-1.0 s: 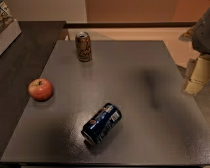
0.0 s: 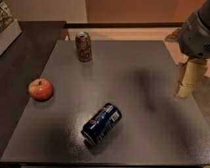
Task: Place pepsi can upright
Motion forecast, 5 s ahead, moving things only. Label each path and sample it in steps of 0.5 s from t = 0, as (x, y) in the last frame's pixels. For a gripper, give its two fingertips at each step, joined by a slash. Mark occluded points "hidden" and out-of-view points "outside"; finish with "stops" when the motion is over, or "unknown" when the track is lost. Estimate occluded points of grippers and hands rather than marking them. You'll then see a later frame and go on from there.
blue pepsi can: (101, 124) (101, 124) (101, 124) (101, 124) (101, 124) (101, 124) (101, 124) (100, 119) (97, 107) (99, 96) (101, 90)
robot gripper: (178, 99)/(165, 40) (161, 111)/(135, 50) (142, 127)/(105, 64) (132, 141)/(86, 83) (126, 152)/(75, 99) (121, 153)/(78, 109) (112, 147)/(83, 116) (104, 137)/(86, 115) (98, 123)/(82, 98) (97, 111)/(86, 87) (96, 103)/(89, 80)

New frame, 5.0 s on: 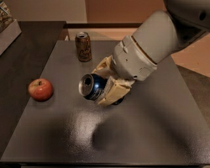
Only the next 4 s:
blue pepsi can: (101, 90) (103, 89) (104, 89) (106, 92) (107, 94) (109, 95) (111, 95) (114, 96) (115, 97)
robot gripper: (96, 103)/(89, 80) (97, 100)/(94, 77) (96, 98)/(98, 75) (98, 100)/(101, 77) (99, 101)/(105, 79) (102, 101)/(107, 80) (105, 102)/(110, 81) (108, 103)/(113, 82) (109, 105)/(114, 82)

